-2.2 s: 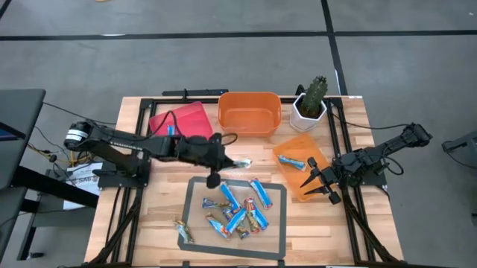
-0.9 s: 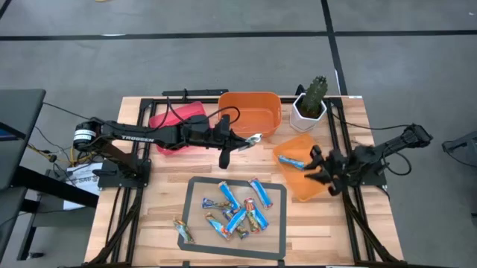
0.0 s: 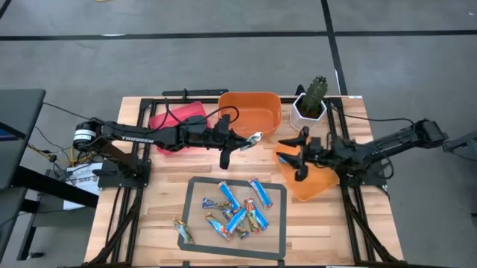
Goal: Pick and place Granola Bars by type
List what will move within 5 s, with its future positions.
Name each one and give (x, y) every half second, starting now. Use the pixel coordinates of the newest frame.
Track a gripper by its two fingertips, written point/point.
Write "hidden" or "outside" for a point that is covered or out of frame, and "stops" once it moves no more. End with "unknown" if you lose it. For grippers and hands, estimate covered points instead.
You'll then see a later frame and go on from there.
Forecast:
silver-green granola bar: (252, 141) (252, 143) (252, 142) (252, 142) (262, 144) (274, 147) hidden hidden (299, 155) (299, 155) hidden
robot's left gripper: (251, 142)/(251, 142) (251, 144)/(251, 144) (251, 144)/(251, 144) (251, 144)/(251, 144) (251, 141)/(251, 150) (248, 136)/(249, 146) (246, 138)/(247, 148) stops
robot's right gripper: (277, 152)/(278, 142) (257, 147)/(259, 135) (253, 144)/(254, 134) (253, 140)/(254, 138) (253, 141)/(254, 139) (263, 141)/(264, 138) (287, 147)/(287, 145) (295, 145)/(296, 143) (295, 151)/(296, 148) (296, 154)/(296, 152) (294, 155)/(294, 150)

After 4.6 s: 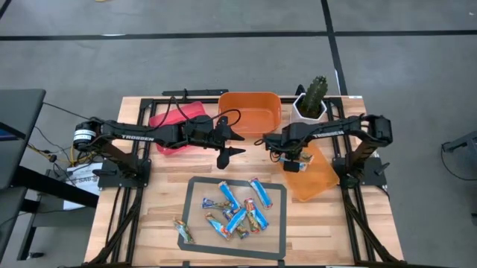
green-gold granola bar: (183, 231) (183, 231) (183, 231) (183, 231) (183, 231) (183, 231) (183, 231) (183, 233) (183, 235) (186, 235) (200, 233)
robot's left gripper: (245, 140)/(245, 150) (245, 140)/(245, 151) (245, 147)/(244, 158) (236, 160)/(234, 170) (213, 184)/(210, 193) (191, 207)/(187, 215) (183, 217)/(178, 225) (183, 218)/(178, 226) (183, 220)/(179, 226) (181, 222)/(180, 226) (185, 226)/(184, 229)
robot's right gripper: (294, 154)/(295, 152) (294, 155)/(294, 149) (287, 155)/(288, 150) (283, 156)/(284, 149) (282, 158)/(284, 152) (277, 162)/(278, 156) stops

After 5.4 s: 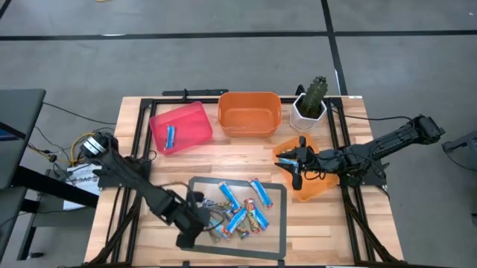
green-gold granola bar: (211, 231) (232, 185) (251, 149) (259, 149) (263, 150) (264, 149) (266, 148) (279, 149) (297, 151) (304, 155) hidden
robot's left gripper: (202, 222)/(201, 225) (227, 169)/(228, 172) (247, 144)/(248, 147) (261, 147)/(261, 150) (260, 147)/(260, 150) (259, 146)/(260, 149) (259, 144)/(260, 151) (252, 142)/(254, 153) (248, 145)/(250, 155) stops
robot's right gripper: (276, 163)/(277, 157) (275, 160)/(276, 154) (274, 155)/(275, 148) (262, 155)/(265, 142) (259, 152)/(261, 140) (259, 148)/(260, 145) (259, 148)/(260, 147) (267, 150)/(267, 149) (288, 154)/(288, 154) (301, 160)/(301, 160) (306, 170)/(306, 170)

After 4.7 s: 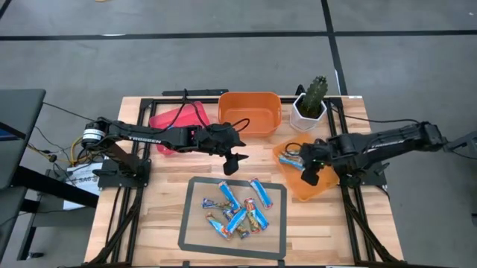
blue granola bar: (218, 226) (218, 226) (218, 226) (218, 226) (218, 226) (218, 226) (218, 226) (218, 226) (217, 226) (218, 223) (224, 207)
robot's left gripper: (246, 146)/(248, 156) (246, 146)/(248, 156) (246, 146)/(248, 156) (243, 149)/(245, 159) (244, 160)/(244, 171) (228, 194)/(223, 205) (218, 215)/(210, 225) (217, 214)/(211, 224) (214, 219)/(211, 223) (207, 220)/(206, 220) (212, 200)/(212, 200)
robot's right gripper: (305, 166)/(305, 165) (307, 172)/(307, 172) (303, 177)/(304, 175) (301, 177)/(302, 173) (292, 171)/(293, 166) (293, 177)/(293, 172) (290, 178)/(291, 172) stops

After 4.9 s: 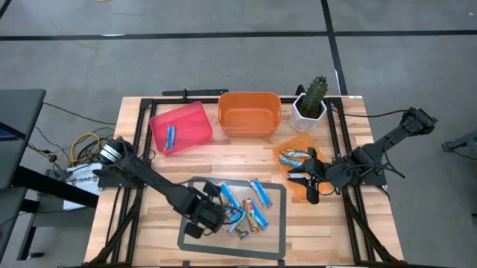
blue granola bar: (219, 220) (236, 171) (246, 155) (247, 151) (248, 148) (252, 150) (255, 152) (263, 153) (281, 153) (298, 153) hidden
robot's left gripper: (210, 211)/(210, 211) (233, 169)/(233, 169) (246, 153)/(246, 153) (248, 144)/(248, 144) (249, 144)/(249, 144) (257, 148)/(257, 148) (256, 149)/(256, 149) (255, 148)/(256, 151) (248, 147)/(250, 160) (239, 150)/(242, 162) (239, 150)/(242, 162)
robot's right gripper: (289, 178)/(289, 173) (280, 166)/(281, 161) (263, 158)/(265, 153) (260, 154)/(264, 142) (258, 154)/(260, 141) (252, 155)/(254, 141) (247, 151)/(248, 148) (248, 150)/(249, 148) (249, 148)/(250, 146) (280, 147)/(281, 145) (301, 162)/(302, 161)

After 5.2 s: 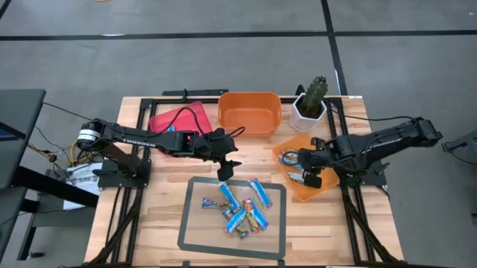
robot's left gripper: (238, 150)/(241, 163) (238, 152)/(241, 164) (238, 153)/(241, 166) (238, 153)/(241, 165) (238, 153)/(241, 165) (238, 151)/(241, 164) (238, 149)/(242, 161) (238, 151)/(242, 163) (236, 152)/(240, 164) (223, 174)/(225, 186) (218, 188)/(219, 201)
robot's right gripper: (305, 166)/(305, 164) (306, 168)/(307, 166) (308, 168)/(308, 166) (307, 171)/(308, 165) (296, 178)/(296, 170) (298, 194)/(295, 185) (302, 191)/(298, 183) (299, 181)/(296, 173) (297, 175)/(296, 167) stops

